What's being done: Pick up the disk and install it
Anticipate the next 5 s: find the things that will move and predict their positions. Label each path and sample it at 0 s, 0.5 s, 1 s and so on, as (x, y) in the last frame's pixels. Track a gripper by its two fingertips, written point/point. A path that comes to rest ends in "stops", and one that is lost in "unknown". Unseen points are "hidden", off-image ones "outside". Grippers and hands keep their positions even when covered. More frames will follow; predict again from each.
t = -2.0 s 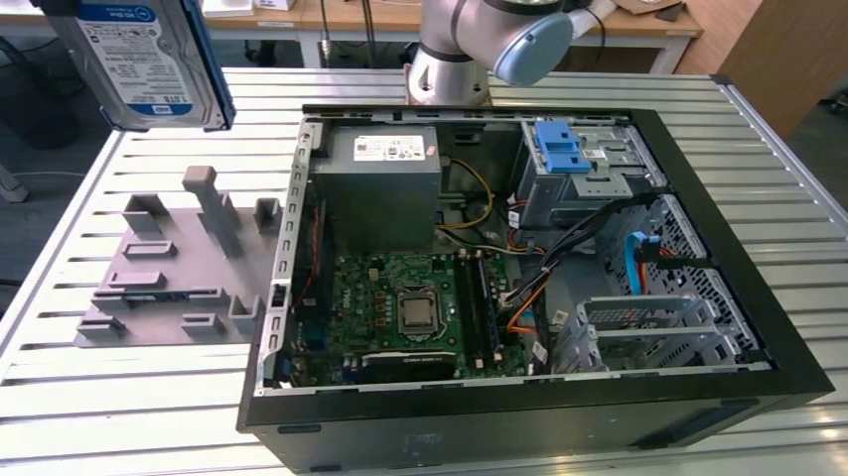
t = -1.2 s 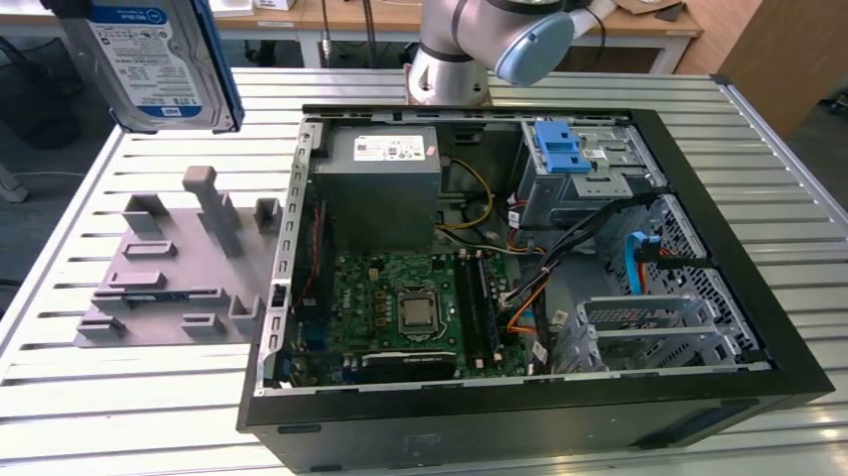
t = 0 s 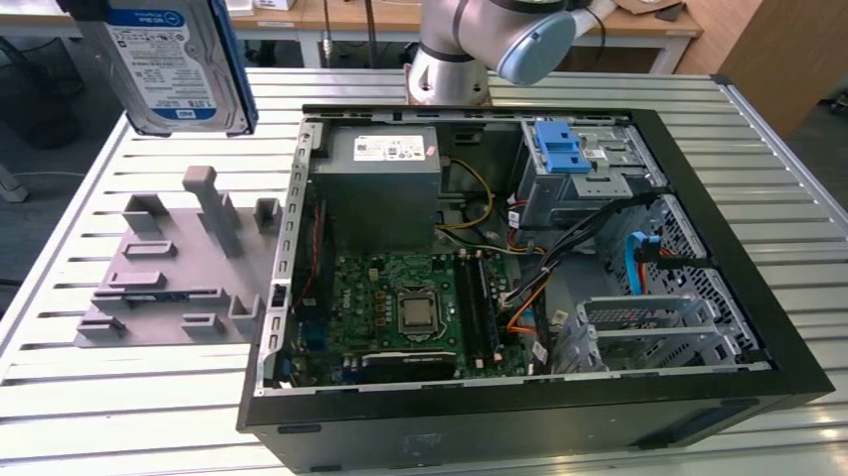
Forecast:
hard disk in blue caddy: (166, 56) (172, 56) (179, 58) (185, 59) (191, 60) (197, 61) (204, 62) (210, 63) (216, 64) (222, 65) (228, 67)
gripper: (113, 10)/(99, 27) (120, 11)/(106, 28) (126, 12)/(113, 29) (133, 13)/(120, 30) (141, 14)/(128, 31) (148, 15)/(136, 32) (154, 16)/(142, 34) (160, 17)/(149, 35) (167, 19)/(156, 36) (173, 20)/(163, 38) (180, 22)/(169, 40)

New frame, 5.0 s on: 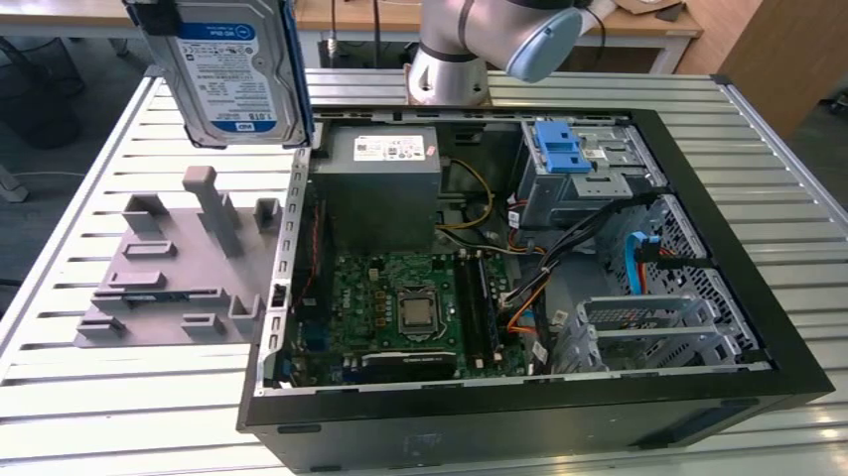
hard disk in blue caddy: (228, 67) (235, 69) (241, 72) (248, 74) (251, 75) (254, 76) (257, 77) (260, 78) (268, 79) (276, 80) (284, 81)
gripper: (180, 22)/(169, 40) (186, 24)/(176, 42) (192, 27)/(182, 46) (198, 30)/(188, 48) (204, 32)/(195, 51) (210, 34)/(201, 53) (211, 34)/(202, 53) (211, 34)/(202, 53) (215, 35)/(207, 54) (223, 36)/(215, 56) (233, 38)/(225, 57)

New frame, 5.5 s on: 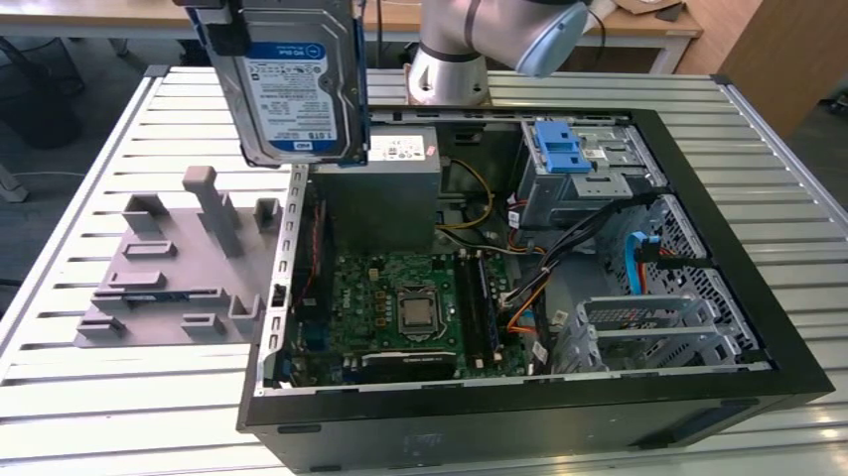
hard disk in blue caddy: (293, 82) (304, 83) (315, 83) (325, 84) (334, 84) (343, 84) (353, 85) (364, 86) (374, 86) (384, 87) (394, 88)
gripper: (246, 39)/(239, 59) (257, 40)/(250, 60) (268, 41)/(262, 60) (278, 41)/(272, 61) (287, 42)/(282, 61) (298, 42)/(293, 62) (308, 43)/(305, 63) (319, 44)/(315, 63) (330, 44)/(327, 64) (341, 45)/(338, 65) (352, 46)/(350, 66)

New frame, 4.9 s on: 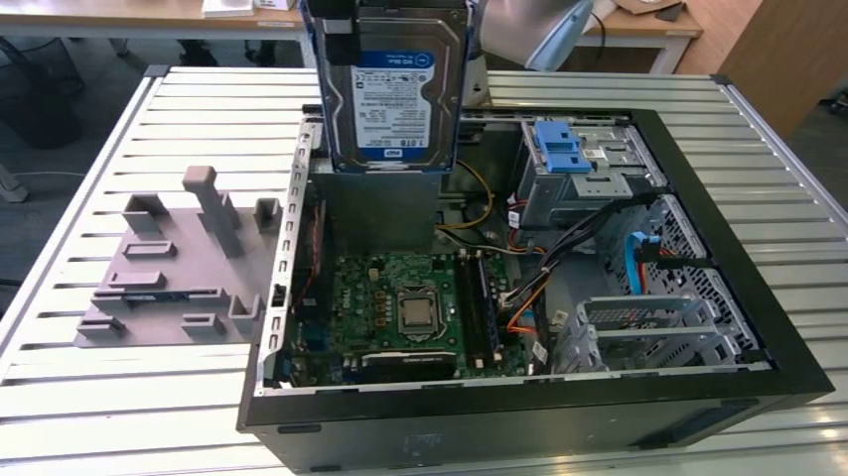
hard disk in blue caddy: (392, 87) (402, 89) (413, 91) (424, 92) (435, 94) (446, 95) (457, 96) (468, 97) (480, 99) (493, 101) (502, 102)
gripper: (349, 46)/(348, 66) (361, 48)/(360, 68) (367, 51)/(367, 71) (375, 53)/(374, 74) (387, 54)/(387, 75) (399, 56)/(399, 76) (410, 57)/(411, 78) (421, 59)/(423, 79) (432, 60)/(435, 81) (445, 61)/(448, 82) (454, 62)/(457, 83)

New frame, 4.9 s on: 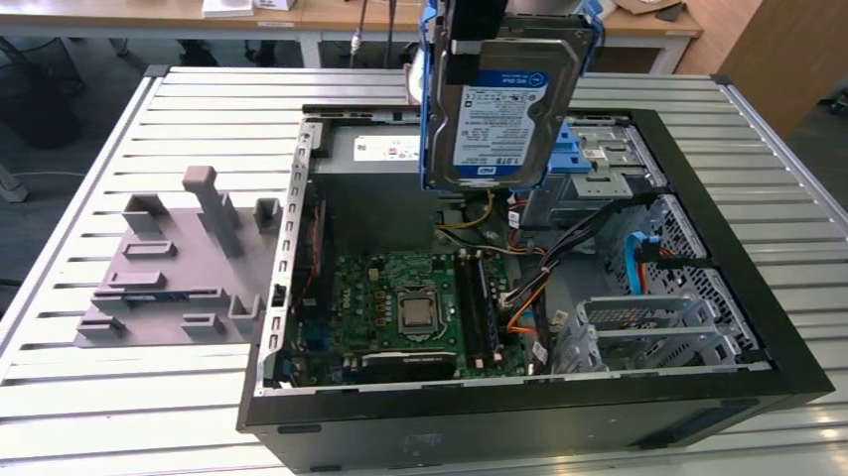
hard disk in blue caddy: (502, 102) (502, 102) (502, 102) (503, 104) (505, 107) (505, 108) (505, 108) (506, 111) (509, 116) (511, 126) (514, 133)
gripper: (453, 62)/(457, 83) (454, 62)/(458, 83) (454, 62)/(458, 83) (455, 65)/(459, 86) (455, 68)/(459, 90) (456, 68)/(460, 90) (456, 69)/(460, 91) (456, 72)/(460, 94) (458, 80)/(462, 103) (459, 86)/(463, 110) (461, 95)/(465, 119)

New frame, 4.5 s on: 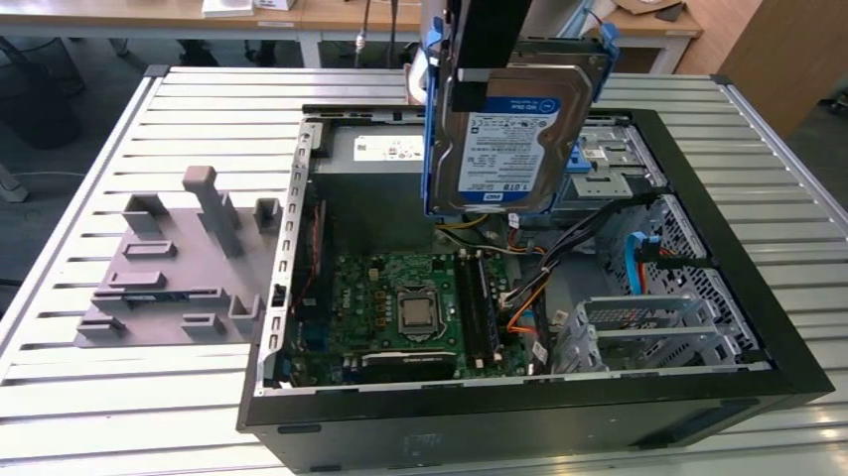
hard disk in blue caddy: (511, 126) (514, 133) (517, 141) (521, 148) (534, 150) (543, 153) (550, 157) (557, 163) (564, 168) (571, 173) (577, 180)
gripper: (459, 86)/(463, 110) (461, 95)/(465, 119) (463, 103)/(467, 128) (468, 108)/(472, 134) (483, 109)/(488, 135) (495, 110)/(501, 136) (498, 117)/(503, 143) (500, 126)/(506, 153) (505, 131)/(512, 159) (519, 133)/(526, 161) (525, 141)/(532, 169)

